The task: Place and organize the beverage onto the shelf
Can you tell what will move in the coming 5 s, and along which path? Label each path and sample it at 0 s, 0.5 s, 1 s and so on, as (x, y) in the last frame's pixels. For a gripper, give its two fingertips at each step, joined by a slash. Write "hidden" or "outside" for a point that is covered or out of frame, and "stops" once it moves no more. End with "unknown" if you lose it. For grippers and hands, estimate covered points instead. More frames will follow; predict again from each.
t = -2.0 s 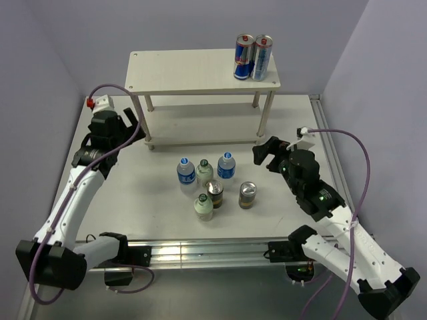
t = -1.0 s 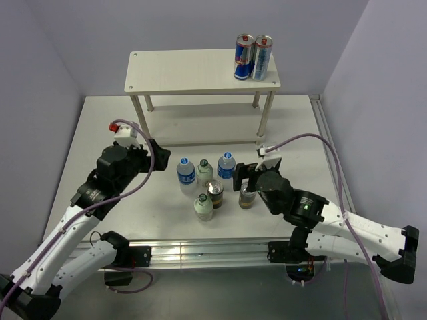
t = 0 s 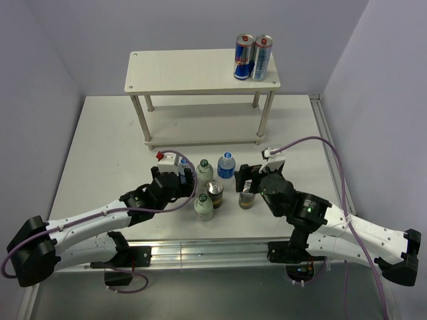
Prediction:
blue-label water bottle: (187, 175) (186, 175) hidden hidden hidden hidden hidden (162, 111) hidden (162, 111) (162, 111)
robot's left gripper: (173, 180)/(195, 182) (180, 173)/(194, 175) (170, 170)/(185, 171) (157, 135)/(173, 134) (153, 124)/(168, 123) (151, 116)/(165, 114) (154, 115)/(168, 112) (153, 113)/(174, 109) (156, 106)/(179, 103) (186, 101)/(211, 108) (214, 138)/(233, 152)
robot's right gripper: (236, 172)/(259, 168) (235, 173)/(259, 169) (235, 173)/(259, 169) (235, 174)/(258, 170) (234, 175)/(258, 170) (233, 175)/(257, 170) (233, 176)/(256, 171) (233, 176)/(256, 171) (234, 175)/(257, 171) (247, 169)/(270, 169) (250, 169)/(274, 170)

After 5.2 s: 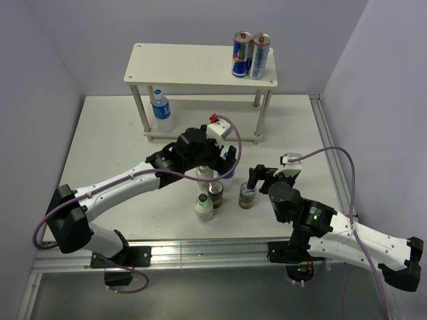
blue-label water bottle: (226, 171) (226, 168) (225, 162) (222, 143) hidden hidden hidden hidden (183, 111) stops
robot's left gripper: (219, 148)/(237, 162) (221, 157)/(239, 170) (222, 160)/(234, 168) (220, 136)/(234, 144) (190, 105)/(205, 108) (177, 107)/(192, 109) (173, 107)/(189, 107) (173, 105)/(188, 104) (173, 108)/(188, 108) (176, 107)/(190, 106) (175, 105)/(194, 104)

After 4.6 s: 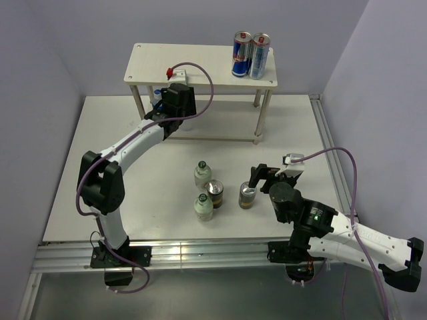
black and yellow can: (215, 194) (215, 194) (215, 194) (215, 194) (215, 194) (215, 194) (215, 194) (220, 192) (224, 191) stops
robot's left gripper: (176, 106)/(191, 105) (175, 104)/(194, 103) (173, 106)/(196, 105) (167, 122)/(194, 122) (160, 175)/(183, 175) (174, 181)/(195, 183) (184, 178)/(205, 182) (193, 172)/(213, 177) (202, 165)/(217, 169) (196, 164)/(212, 169) (189, 106)/(209, 110)

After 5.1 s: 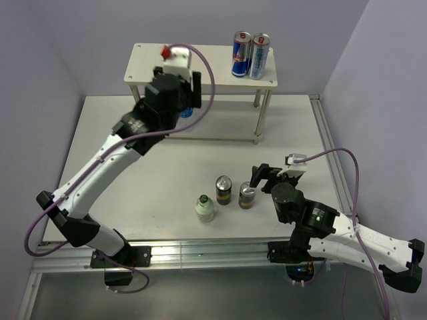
robot's left gripper: (175, 82)/(198, 85) (142, 41)/(164, 41) (138, 49)/(159, 49) (140, 49)/(160, 48) (139, 46)/(165, 46) (131, 60)/(162, 59) (150, 150)/(175, 151) (182, 189)/(203, 196) (191, 199)/(212, 207) (196, 205)/(218, 213) (198, 201)/(214, 207)

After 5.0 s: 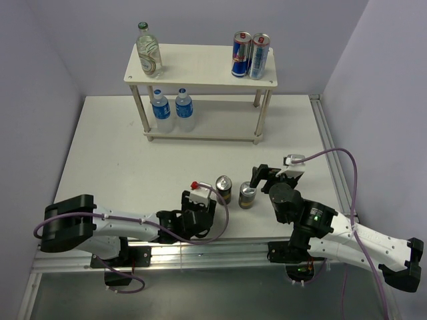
robot's left gripper: (197, 201)/(213, 207) (196, 130)/(216, 134) (185, 65)/(206, 68) (160, 59)/(180, 60) (164, 56)/(184, 57) (165, 55)/(188, 56) (168, 56)/(193, 58) (170, 79)/(197, 82) (186, 153)/(211, 165) (203, 190)/(221, 205) (215, 191)/(234, 203)

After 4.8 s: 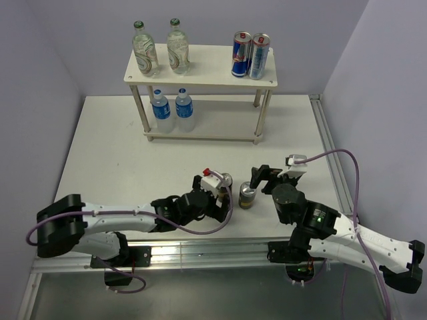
black and yellow can: (224, 188) (225, 178) (220, 154) (220, 125) hidden (213, 109) stops
black and yellow can: (247, 195) (247, 195) (247, 195) (247, 195) (247, 195) (246, 194) (248, 194) (250, 192) (253, 191) (251, 188) (246, 164)
robot's left gripper: (212, 192)/(231, 205) (225, 183)/(236, 189) (213, 158)/(226, 163) (221, 129)/(234, 134) (216, 115)/(229, 119) (210, 114)/(222, 117) (209, 112)/(221, 115) (207, 109)/(224, 113) (204, 113)/(225, 118) (198, 117)/(219, 122) (197, 120)/(220, 125)
robot's right gripper: (253, 168)/(276, 170) (251, 174)/(274, 175) (244, 186)/(266, 186) (236, 194)/(259, 194) (233, 196)/(256, 196) (233, 194)/(255, 195) (239, 194)/(254, 196) (239, 191)/(258, 195) (244, 187)/(259, 191) (241, 184)/(256, 188) (233, 165)/(249, 167)

